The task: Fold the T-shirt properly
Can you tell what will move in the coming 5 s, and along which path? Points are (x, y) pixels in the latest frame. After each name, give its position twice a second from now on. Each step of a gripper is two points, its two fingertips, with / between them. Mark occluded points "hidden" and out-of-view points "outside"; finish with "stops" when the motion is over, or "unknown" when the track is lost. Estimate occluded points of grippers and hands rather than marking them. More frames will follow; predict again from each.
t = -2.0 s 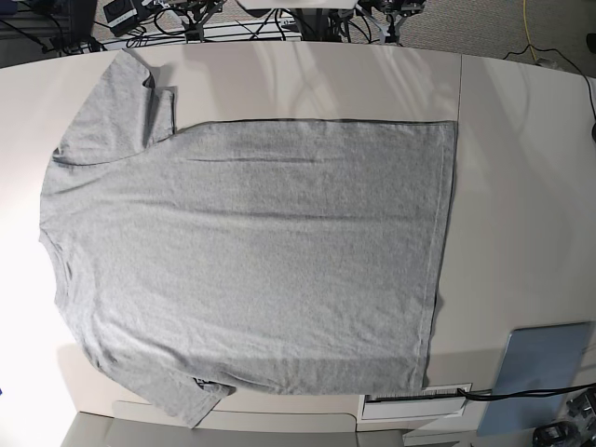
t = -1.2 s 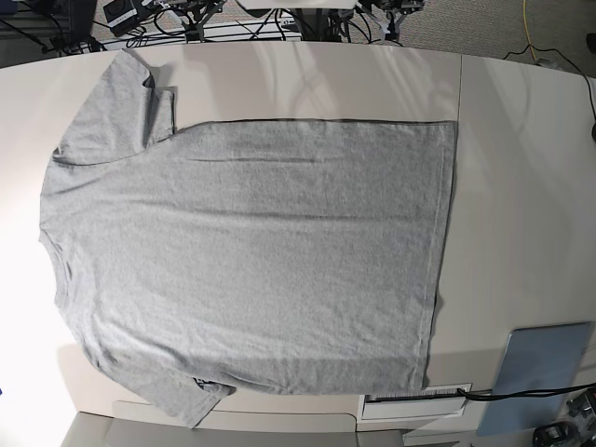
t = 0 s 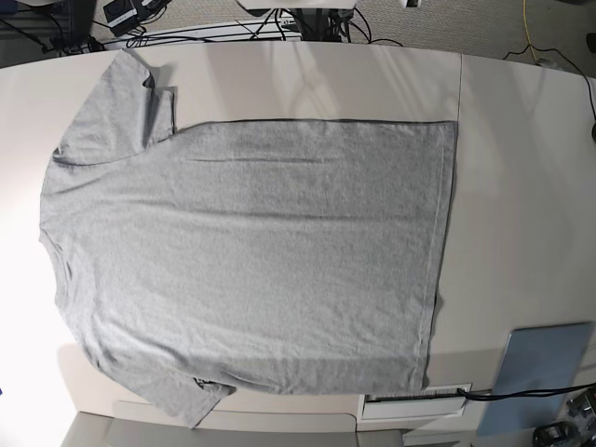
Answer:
robot's left gripper: outside outside (490, 78)/(470, 60) (440, 121)/(426, 96) (444, 150)/(431, 127) (429, 148)/(425, 140) (426, 141)/(425, 140) (426, 143)/(426, 142) stops
robot's right gripper: outside outside (97, 35)/(80, 49) (67, 50)/(50, 66) (73, 60)/(56, 76) (65, 68)/(51, 85) (71, 79)/(63, 98) (76, 102)/(71, 119) (96, 116)/(92, 134) (111, 124)/(104, 146) (95, 133)/(94, 134)

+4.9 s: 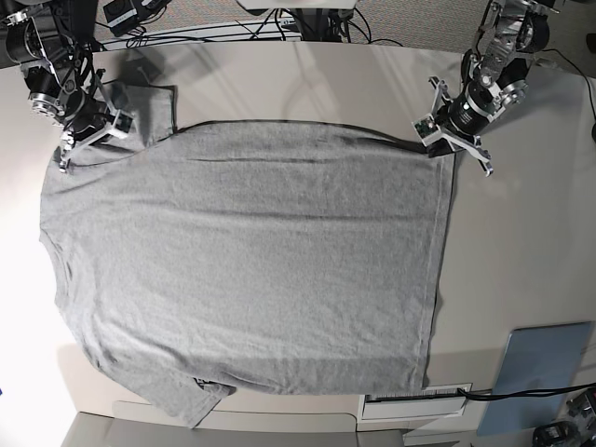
grey T-shirt: (237, 251) (243, 233) (251, 198) (257, 197) (260, 215) (261, 221) (261, 223) (261, 223) (261, 223) (257, 214) (240, 173)
robot's left gripper: (427, 146)/(426, 144) (442, 112)/(441, 110) (445, 63)/(444, 61) (459, 79)/(458, 77) (461, 133)/(460, 132) (457, 175)/(455, 173) (460, 183)/(458, 182) (478, 208)/(447, 188) (441, 164)/(440, 164) (426, 155)/(425, 155) (423, 99)/(422, 99)
robot's right gripper: (98, 135)/(97, 136) (82, 116)/(82, 118) (78, 65)/(78, 67) (71, 98)/(70, 100) (73, 160)/(72, 162) (89, 176)/(88, 177) (89, 188)/(88, 189) (88, 188)/(73, 203) (73, 173)/(72, 173) (77, 143)/(77, 143) (64, 88)/(63, 88)

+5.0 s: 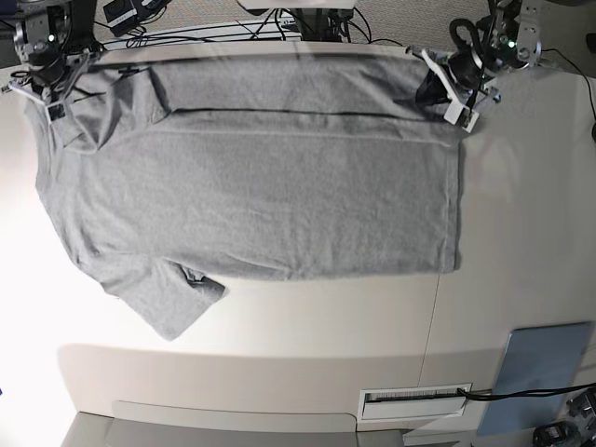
robot's left gripper: (423, 99)/(422, 99) (425, 92)/(424, 91) (468, 197)/(437, 185) (477, 260)/(449, 260) (465, 256)/(443, 254) (461, 267)/(439, 264) (477, 257)/(454, 258) (449, 249)/(442, 250) (442, 247)/(440, 247) stops
robot's right gripper: (64, 88)/(63, 88) (61, 96)/(61, 97) (51, 152)/(32, 157) (49, 172)/(28, 176) (49, 171)/(28, 175) (85, 184)/(64, 192) (108, 173)/(87, 181) (108, 181)/(87, 189) (92, 243)/(73, 247) (83, 258)/(66, 260) (88, 240)/(73, 243)

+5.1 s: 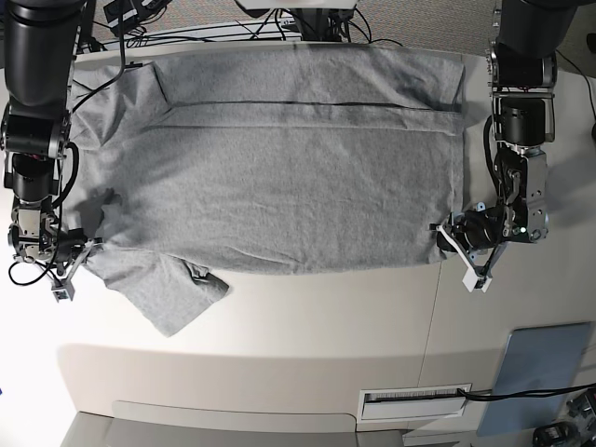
grey T-shirt: (245, 166) (243, 169) (240, 171) (240, 174) (237, 183) (233, 156) (230, 152) stops
robot's left gripper: (442, 247)/(440, 247) (440, 272)/(438, 271) (444, 275)/(442, 275) (454, 263)/(452, 262) (453, 257)/(452, 257) (445, 216)/(443, 216) (440, 190)/(438, 190) (445, 183)/(443, 182) (454, 178)/(429, 167) (456, 179)/(428, 166) (450, 180)/(422, 168)
robot's right gripper: (87, 239)/(79, 240) (64, 237)/(63, 237) (51, 248)/(50, 248) (54, 269)/(53, 269) (53, 271)/(52, 271) (27, 203)/(25, 203) (34, 168)/(33, 168) (34, 165)/(32, 165) (45, 160)/(28, 162) (48, 206)/(27, 205) (84, 246)/(63, 247)

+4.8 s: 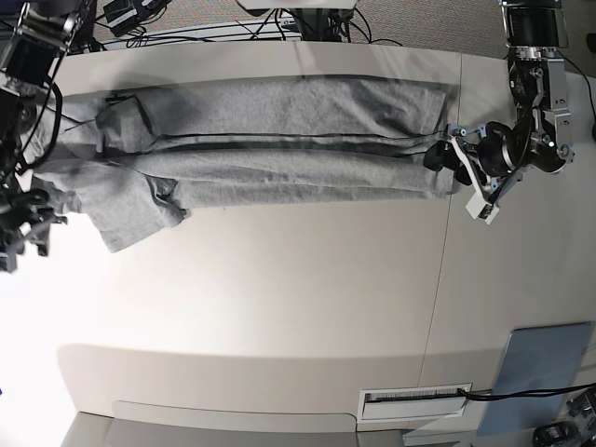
robot's right gripper: (51, 245)/(30, 244) (114, 241)/(95, 242) (109, 225)/(108, 225) (100, 229)/(99, 230) (127, 142)/(126, 143) (138, 122)/(137, 123) (156, 114)/(138, 134) (123, 157)/(98, 168) (112, 173)/(90, 174) (116, 168)/(95, 168) (133, 174)/(119, 175)

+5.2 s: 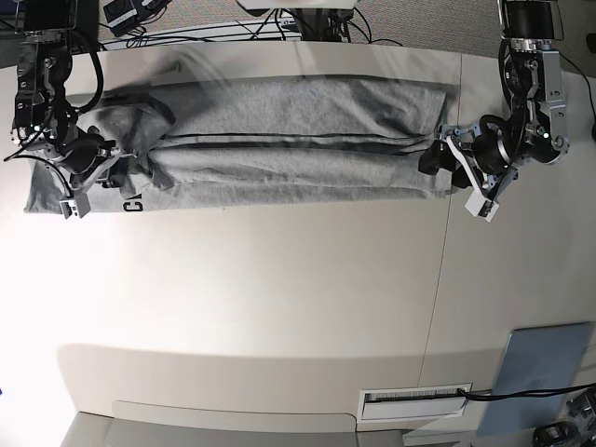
grey T-shirt: (234, 143) (234, 143) (234, 143) (234, 143) (234, 143) (234, 143) (234, 143) (265, 143) (259, 143) (228, 144) (219, 145)
robot's left gripper: (450, 185)/(422, 173) (450, 185)/(422, 173) (451, 185)/(422, 173) (453, 184)/(424, 172) (462, 172)/(435, 166) (443, 163)/(427, 165) (425, 155)/(415, 155) (454, 156)/(451, 156) (435, 163)/(430, 162) (291, 169)/(286, 166) (257, 164)/(252, 161)
robot's right gripper: (127, 173)/(123, 173) (140, 199)/(139, 199) (182, 167)/(181, 168) (203, 153)/(186, 166) (111, 177)/(91, 186) (101, 156)/(82, 165) (100, 156)/(80, 166) (77, 166)/(57, 173) (42, 161)/(23, 163) (37, 163)/(18, 166) (37, 163)/(18, 165)

